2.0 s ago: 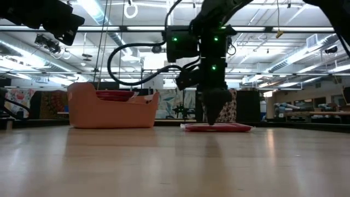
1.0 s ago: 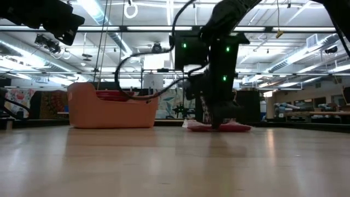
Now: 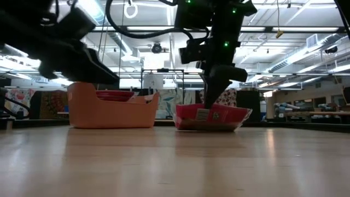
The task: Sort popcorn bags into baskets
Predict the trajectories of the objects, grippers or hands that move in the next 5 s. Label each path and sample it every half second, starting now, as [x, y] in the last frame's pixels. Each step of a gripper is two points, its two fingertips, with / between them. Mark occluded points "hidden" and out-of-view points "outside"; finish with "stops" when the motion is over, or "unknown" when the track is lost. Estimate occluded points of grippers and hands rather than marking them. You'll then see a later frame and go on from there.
red popcorn bag: [211, 118] [203, 117] [188, 109] [177, 97] [149, 68] [119, 66] [110, 73] [107, 77] [103, 79] [99, 81] [104, 83]
robot's left gripper: [119, 80]/[116, 82] [139, 96]/[138, 101] [164, 101]/[162, 113] [160, 100]/[161, 101] [138, 67]/[138, 68] [107, 62]/[107, 63] [99, 72]/[100, 74] [94, 74]/[100, 78] [91, 69]/[98, 69] [89, 74]/[95, 75] [90, 77]/[96, 79]
robot's right gripper: [208, 107]/[208, 107] [203, 107]/[203, 107] [184, 90]/[184, 90] [187, 76]/[186, 77] [204, 50]/[203, 50] [214, 61]/[214, 60] [208, 58]/[208, 57] [209, 58]/[208, 57] [208, 57]/[207, 57] [208, 55]/[207, 55] [202, 52]/[202, 52]

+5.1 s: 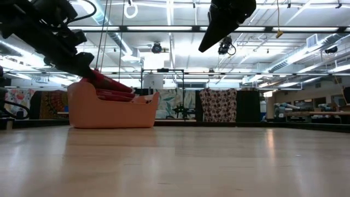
robot's left gripper: [87, 76]/[95, 78] [90, 70]/[99, 71] [100, 56]/[103, 50] [96, 41]/[92, 32] [90, 36]/[87, 28] [90, 42]/[86, 35] [88, 37]/[84, 31] [87, 33]/[83, 25] stops
robot's right gripper: [202, 52]/[202, 52] [201, 52]/[201, 51] [209, 55]/[208, 56] [217, 52]/[216, 56] [242, 53]/[242, 58] [255, 58]/[254, 63] [264, 51]/[262, 55] [263, 46]/[262, 51] stops

